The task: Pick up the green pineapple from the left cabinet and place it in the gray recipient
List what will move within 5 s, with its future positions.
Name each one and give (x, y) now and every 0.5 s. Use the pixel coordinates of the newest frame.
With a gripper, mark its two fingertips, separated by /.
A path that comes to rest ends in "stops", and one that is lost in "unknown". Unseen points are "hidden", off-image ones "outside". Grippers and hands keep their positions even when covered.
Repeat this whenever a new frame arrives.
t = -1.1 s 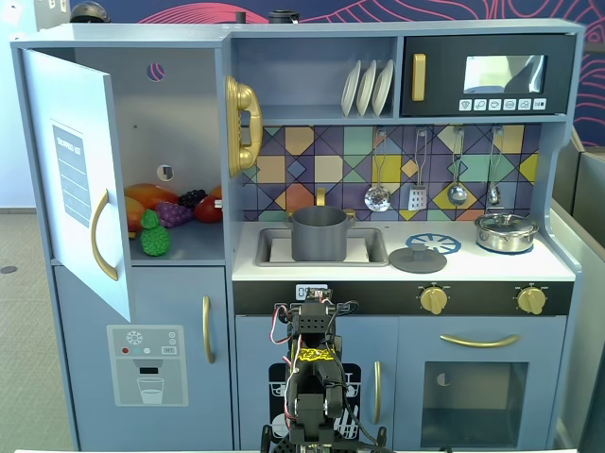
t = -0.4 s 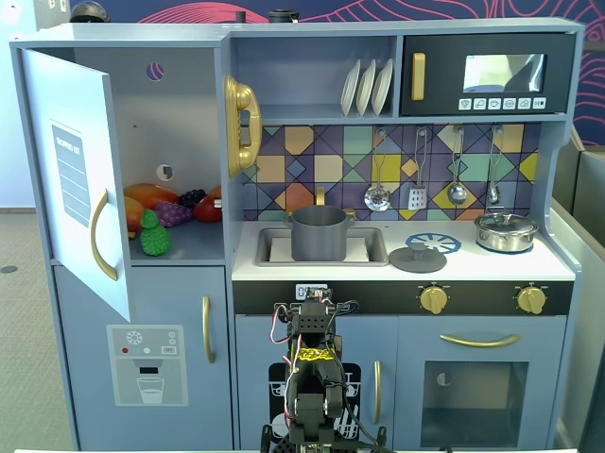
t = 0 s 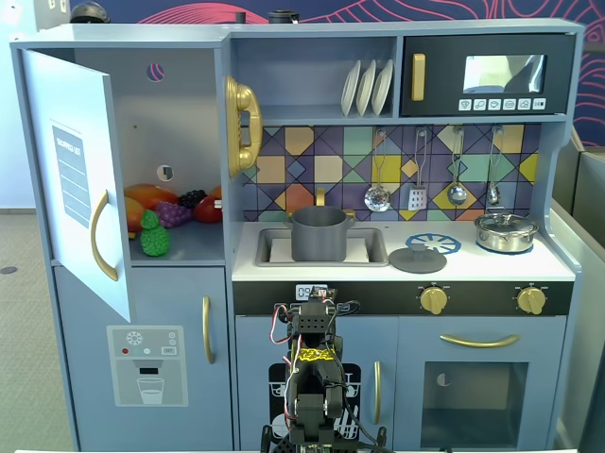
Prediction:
green toy pineapple: (154, 235) (154, 235) (154, 235) (154, 235) (154, 235) (154, 235) (154, 235) (155, 234) (157, 232) (161, 227) (174, 212)
black robot gripper: (313, 308)/(320, 308) (293, 304)/(301, 303) (240, 284)/(249, 280) (194, 260)/(199, 256) (160, 259)/(170, 256) (153, 254)/(182, 244) (145, 251)/(177, 239) (140, 248)/(173, 236) (141, 246)/(169, 235) (145, 242)/(170, 232) (161, 229)/(185, 219)

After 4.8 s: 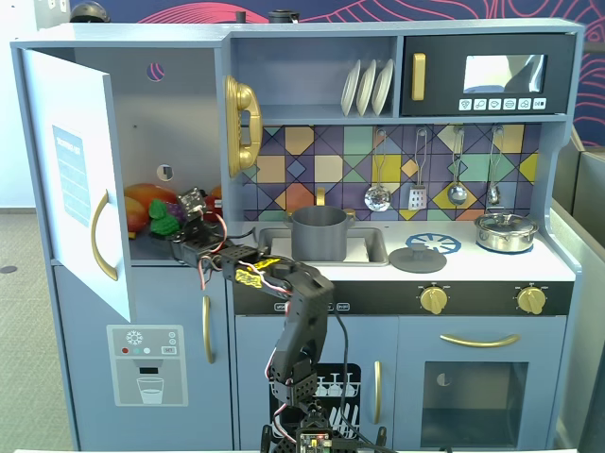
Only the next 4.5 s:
green toy pineapple: (164, 222) (189, 198) (248, 166) hidden hidden hidden hidden hidden hidden (314, 232)
black robot gripper: (150, 238)/(175, 227) (177, 216)/(200, 206) (239, 185)/(260, 177) (268, 184)/(289, 179) (288, 190)/(310, 187) (308, 195)/(331, 195) (304, 203)/(327, 203) (302, 218)/(323, 218) (306, 258)/(322, 258) (310, 298)/(320, 298)

